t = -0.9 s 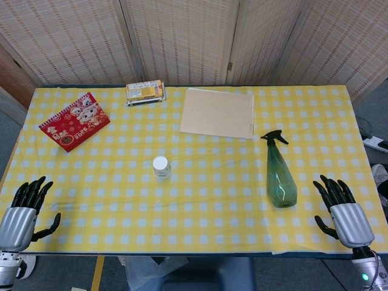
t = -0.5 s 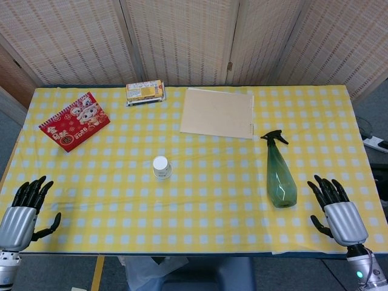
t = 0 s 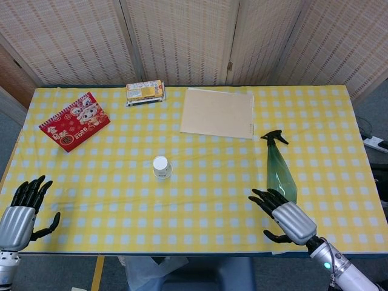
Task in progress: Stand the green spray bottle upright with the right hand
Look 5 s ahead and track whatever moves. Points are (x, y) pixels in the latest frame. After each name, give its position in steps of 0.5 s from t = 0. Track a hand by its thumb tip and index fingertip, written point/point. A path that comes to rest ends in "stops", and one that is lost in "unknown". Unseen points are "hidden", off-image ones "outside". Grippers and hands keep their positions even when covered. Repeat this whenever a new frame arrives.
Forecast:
green spray bottle: (279, 173) (288, 172) (300, 169) (313, 166) (314, 166) (315, 167) (316, 167) (316, 167) (316, 167) (314, 169) (310, 163)
left hand: (59, 212)/(52, 181) (59, 213)/(53, 181) (60, 213)/(53, 182) (61, 213)/(55, 182) (62, 214)/(56, 182) (58, 214)/(51, 182) (48, 214)/(40, 181) (45, 214)/(36, 181) stops
right hand: (264, 231)/(249, 198) (273, 229)/(261, 196) (289, 224)/(279, 192) (311, 213)/(302, 180) (322, 191)/(320, 156) (319, 175)/(322, 141) (301, 170)/(304, 139) (297, 171)/(301, 142) (295, 172)/(298, 144) (294, 171)/(297, 149) (291, 164)/(294, 145)

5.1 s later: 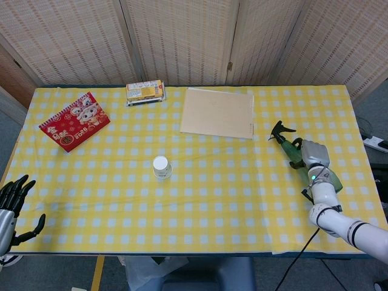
green spray bottle: (309, 162) (288, 147) (284, 146) (285, 161) (284, 173) (287, 179) (292, 184) (299, 189) (306, 195) (311, 193) (303, 191)
right hand: (290, 162)/(293, 143) (277, 148)/(282, 126) (278, 152)/(285, 128) (281, 169)/(289, 146) (281, 181)/(288, 159) (284, 188)/(291, 166) (289, 193)/(296, 171) (297, 198)/(301, 174) (302, 204)/(308, 182) (308, 204)/(315, 181) (314, 204)/(323, 179)

